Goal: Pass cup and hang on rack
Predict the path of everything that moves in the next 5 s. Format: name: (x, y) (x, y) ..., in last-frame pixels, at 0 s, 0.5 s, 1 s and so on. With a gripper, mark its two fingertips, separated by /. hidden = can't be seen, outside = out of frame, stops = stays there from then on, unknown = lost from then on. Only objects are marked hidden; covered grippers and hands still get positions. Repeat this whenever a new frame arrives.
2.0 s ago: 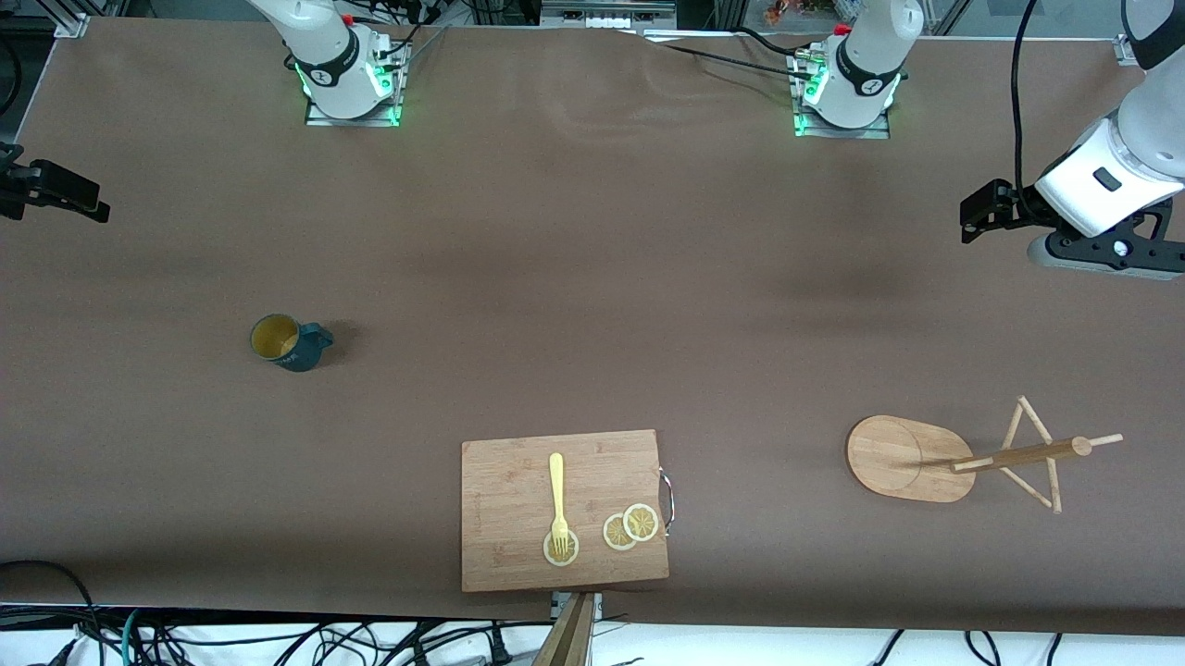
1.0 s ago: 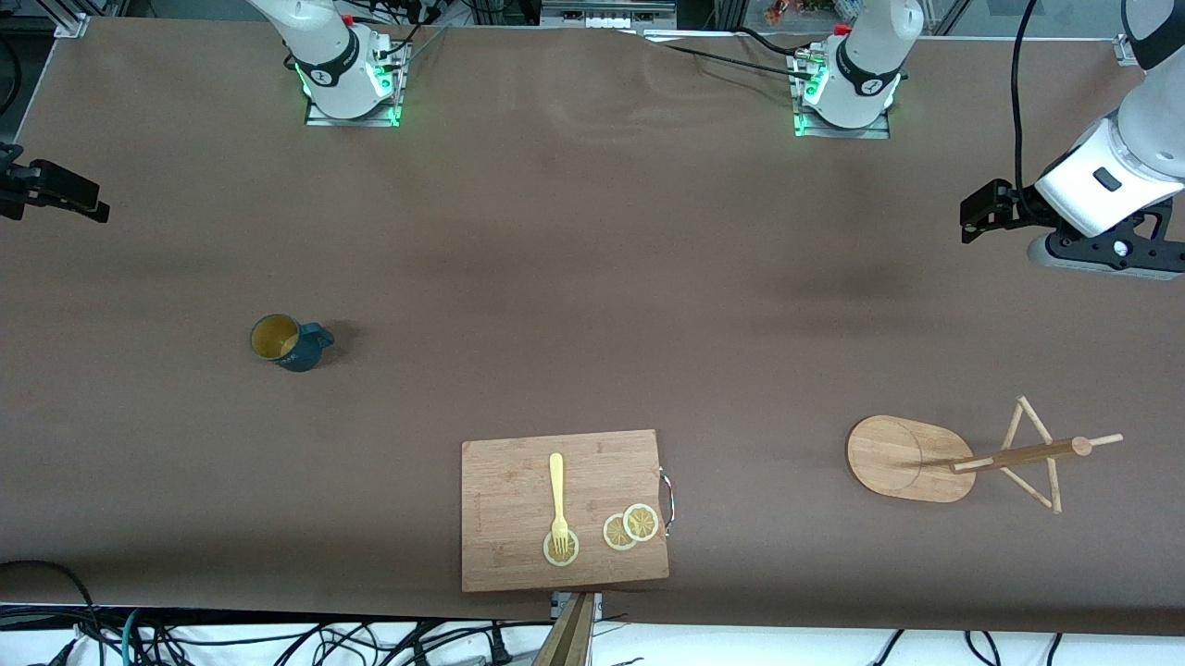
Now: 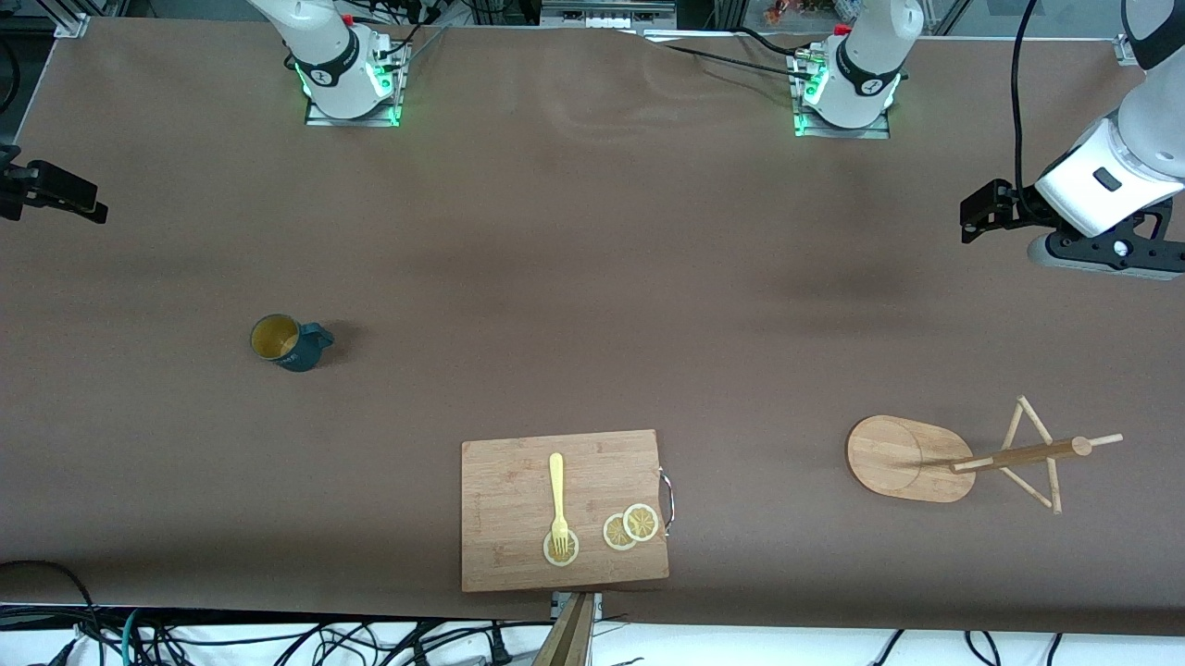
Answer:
teal cup with yellow inside: (291, 342) (291, 342) (291, 342) (291, 342) (291, 342) (291, 342) (291, 342) (289, 340) (303, 348) (399, 360) (490, 349)
robot's right gripper: (23, 212)/(101, 216) (45, 231)/(119, 235) (101, 269)/(166, 272) (156, 301)/(213, 303) (187, 317)/(240, 319) (211, 329)/(261, 330) (226, 333)/(274, 334) (249, 335)/(263, 335) (269, 346)/(271, 346) (363, 356)/(365, 356) (500, 348)/(502, 348)

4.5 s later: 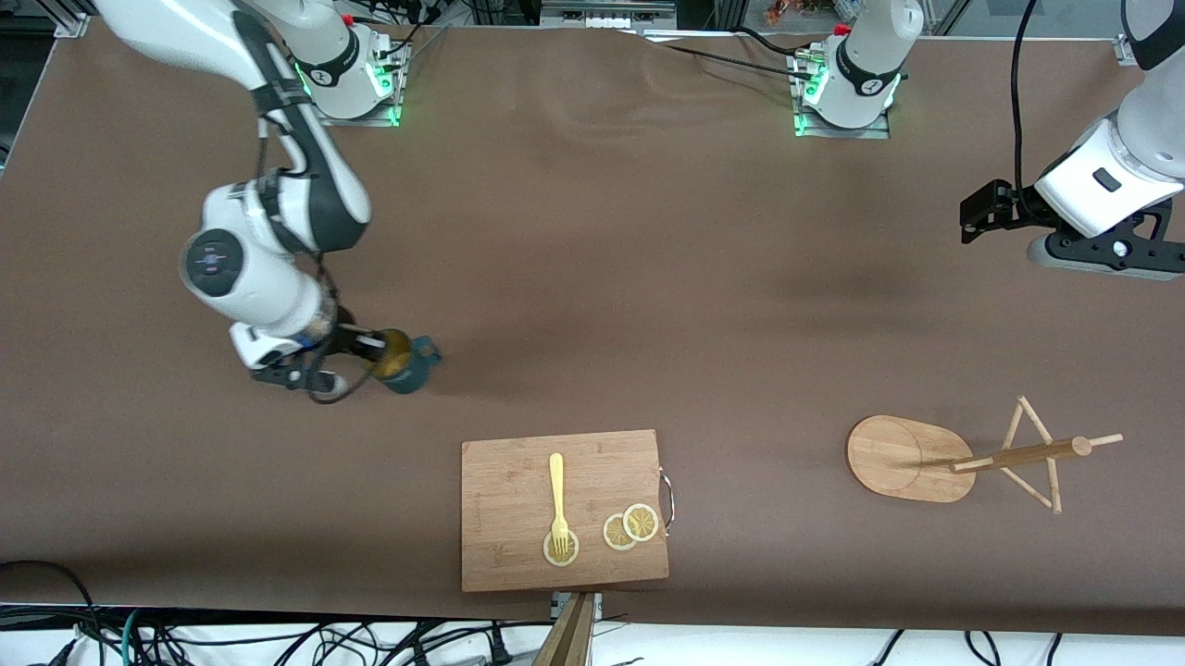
teal cup with yellow inside: (404, 361) (494, 348) (584, 335) (652, 319) (673, 304) (677, 300) stops
robot's left gripper: (966, 236)/(1043, 246) (966, 236)/(1043, 246) (966, 236)/(1043, 246) (966, 236)/(1043, 246) (966, 236)/(1043, 246) (966, 236)/(1043, 246) (966, 236)/(1043, 246) (966, 236)/(1043, 246) (966, 236)/(1042, 246) (955, 236)/(1030, 247) (903, 270)/(971, 284)
robot's right gripper: (369, 356)/(371, 356) (504, 347)/(506, 348) (588, 328)/(590, 329) (633, 305)/(635, 306) (654, 287)/(656, 288) (648, 281)/(671, 291) (600, 291)/(649, 311) (509, 323)/(565, 329) (387, 351)/(449, 343) (259, 347)/(330, 335) (113, 310)/(188, 307)

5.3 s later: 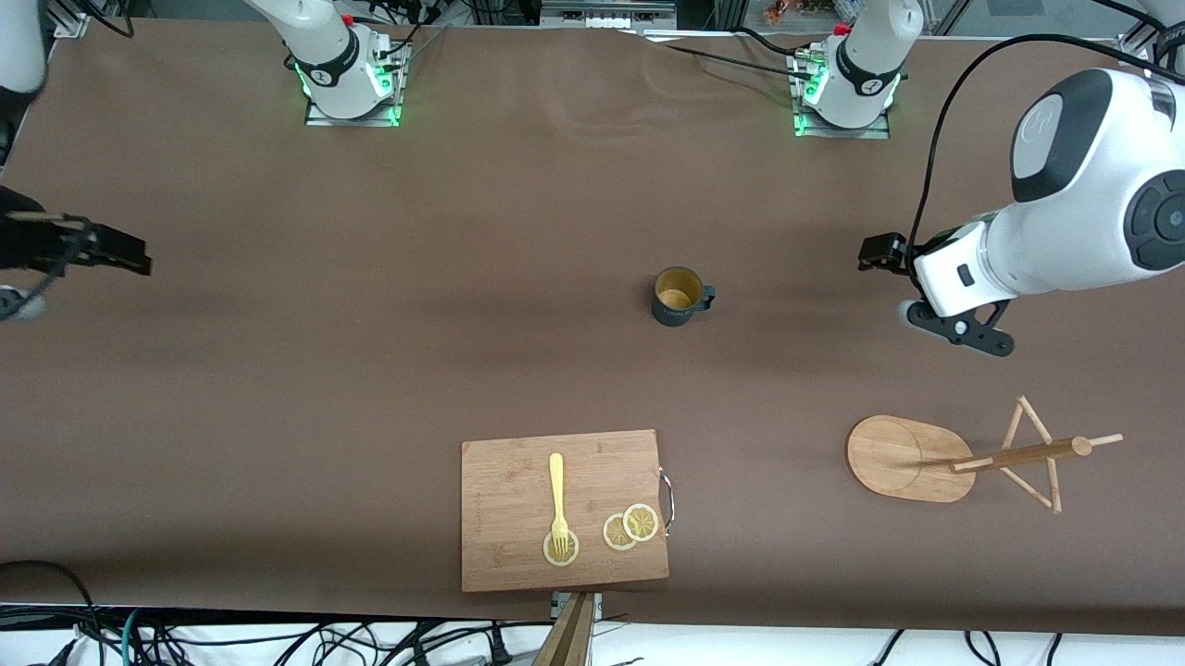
teal cup with yellow inside: (681, 296) (681, 296) (681, 296) (681, 296) (681, 296) (678, 296) (682, 296) (725, 294) (820, 300) (917, 317) (970, 337)
robot's left gripper: (866, 264)/(924, 286) (814, 255)/(840, 300) (733, 274)/(746, 326) (714, 257)/(717, 308) (706, 271)/(710, 317) (696, 287)/(697, 315) (695, 295)/(696, 305) (726, 289)/(726, 300) (840, 285)/(839, 297) (928, 295)/(923, 303) (987, 313)/(978, 318)
robot's right gripper: (69, 269)/(147, 268) outside/(78, 218) (15, 215)/(98, 215) (17, 208)/(99, 209) (22, 195)/(102, 196) (20, 195)/(100, 198) (20, 199)/(100, 202) stops

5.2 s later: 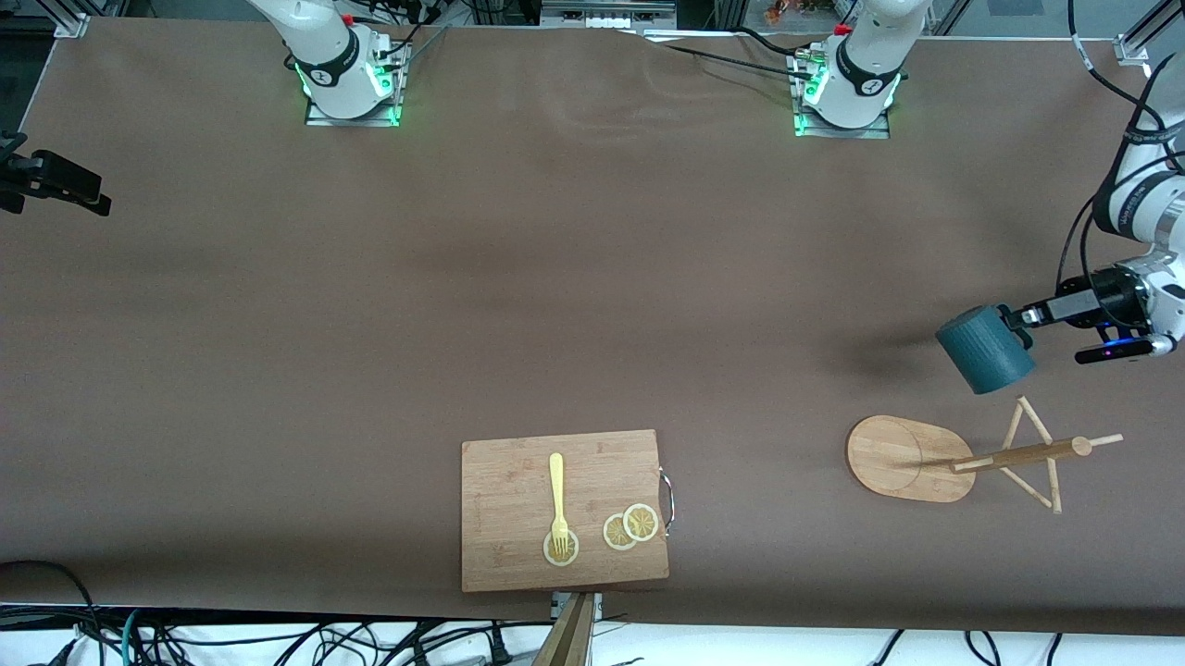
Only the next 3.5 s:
teal cup with yellow inside: (985, 348) (1009, 384) (1011, 404) stops
robot's left gripper: (1003, 323)/(993, 326) (1029, 359)/(1017, 360) (1036, 383)/(1023, 382) (1056, 388)/(1027, 384) (1081, 383)/(1040, 373) (1050, 354)/(1060, 351) (1002, 329)/(1059, 336) (874, 308)/(944, 316)

